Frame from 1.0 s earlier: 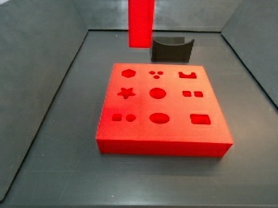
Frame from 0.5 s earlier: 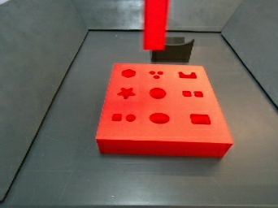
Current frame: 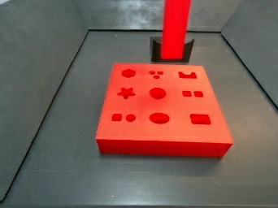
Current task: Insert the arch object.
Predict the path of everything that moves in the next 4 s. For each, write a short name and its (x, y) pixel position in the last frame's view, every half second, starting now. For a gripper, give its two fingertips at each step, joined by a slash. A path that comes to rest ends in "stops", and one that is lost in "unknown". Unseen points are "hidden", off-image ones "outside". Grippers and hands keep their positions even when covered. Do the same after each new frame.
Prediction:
red arch peg: (176, 23) (189, 26) (200, 30) (204, 31) (201, 36) (196, 43) (194, 47) (191, 54) (190, 64)
robot gripper: outside (186, 9)/(212, 8) (192, 13)/(217, 13) (196, 17)/(221, 16) (193, 20)/(218, 19) (190, 25)/(214, 25) (187, 28)/(211, 27) (184, 35)/(207, 35) (182, 48)/(204, 48)

